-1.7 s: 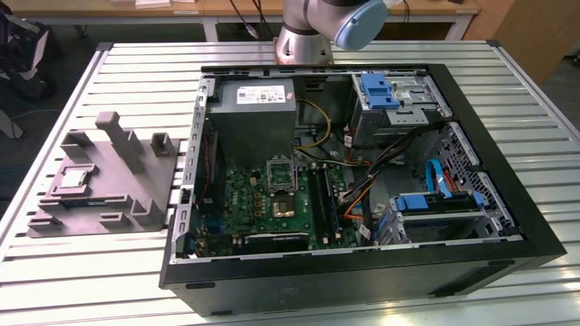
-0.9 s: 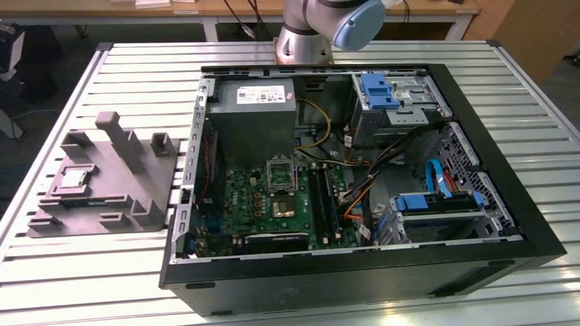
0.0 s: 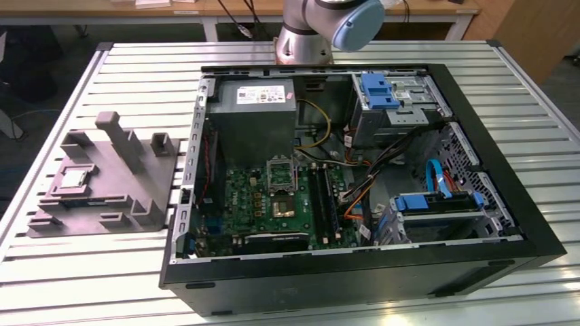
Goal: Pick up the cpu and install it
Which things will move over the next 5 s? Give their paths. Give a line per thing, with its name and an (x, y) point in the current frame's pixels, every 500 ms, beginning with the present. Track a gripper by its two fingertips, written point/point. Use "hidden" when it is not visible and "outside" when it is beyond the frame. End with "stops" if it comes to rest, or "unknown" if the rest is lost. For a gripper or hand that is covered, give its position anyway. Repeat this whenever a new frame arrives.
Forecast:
gripper: (5, 101)/(4, 101) (4, 101)/(4, 101) (4, 101)/(4, 101) (4, 101)/(4, 101) (9, 101)/outside (16, 100)/outside (20, 102)/outside (22, 105)/outside stops

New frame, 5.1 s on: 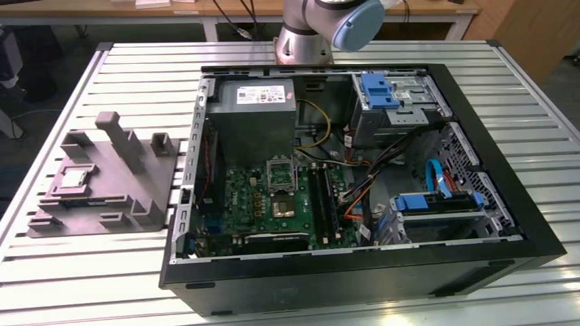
gripper: (23, 106)/outside (24, 107)/outside (24, 108)/outside (25, 108)/outside (26, 109)/outside (26, 109)/outside (29, 113)/(0, 114) stops

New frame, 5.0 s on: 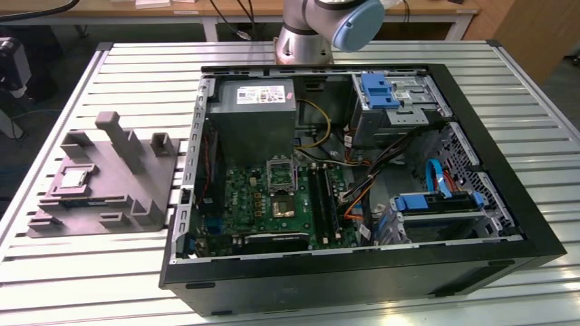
gripper: (31, 115)/(3, 116) (31, 115)/(3, 117) (32, 116)/(4, 117) (32, 116)/(4, 118) (33, 117)/(5, 118) (33, 117)/(5, 119) (34, 119)/(6, 121) (36, 125)/(9, 127) (38, 129)/(11, 131) stops

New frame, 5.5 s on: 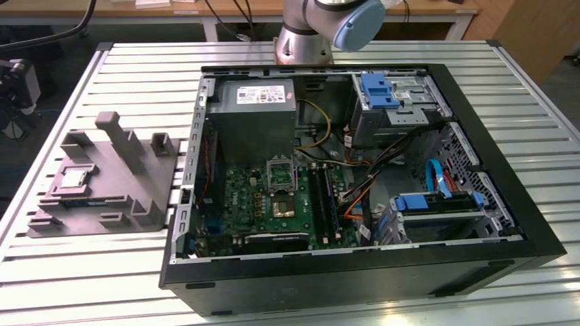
gripper: (40, 130)/(12, 132) (40, 131)/(13, 132) (40, 131)/(13, 133) (40, 131)/(13, 133) (41, 131)/(13, 133) (42, 130)/(10, 132) (43, 131)/(11, 133) (44, 132)/(12, 134) (46, 135)/(15, 137) (48, 137)/(17, 139) (50, 138)/(19, 140)

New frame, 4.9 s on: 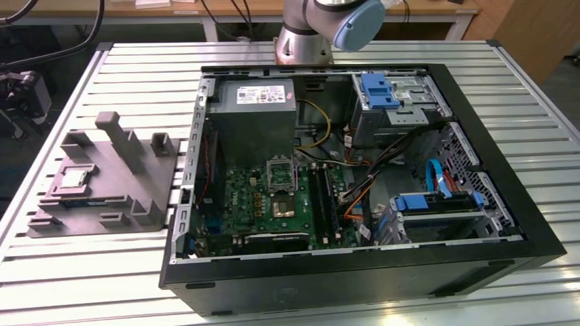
gripper: (49, 138)/(18, 140) (51, 140)/(20, 142) (53, 142)/(22, 144) (54, 143)/(23, 145) (54, 143)/(24, 145) (55, 144)/(25, 146) (56, 145)/(25, 147) (57, 146)/(27, 148) (59, 150)/(29, 152) (62, 154)/(33, 156) (66, 157)/(37, 159)

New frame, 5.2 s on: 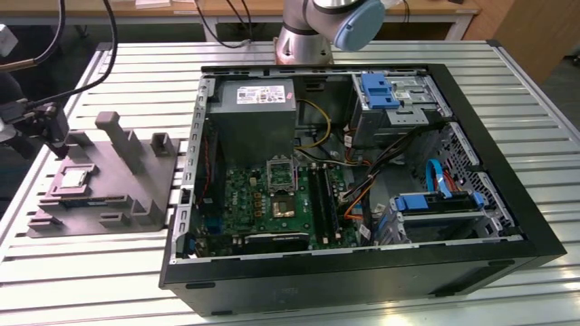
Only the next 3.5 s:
gripper: (67, 159)/(39, 161) (70, 162)/(42, 164) (72, 164)/(44, 165) (74, 163)/(42, 165) (77, 166)/(45, 168) (80, 169)/(49, 171) (83, 172)/(52, 174) (86, 175)/(55, 176)

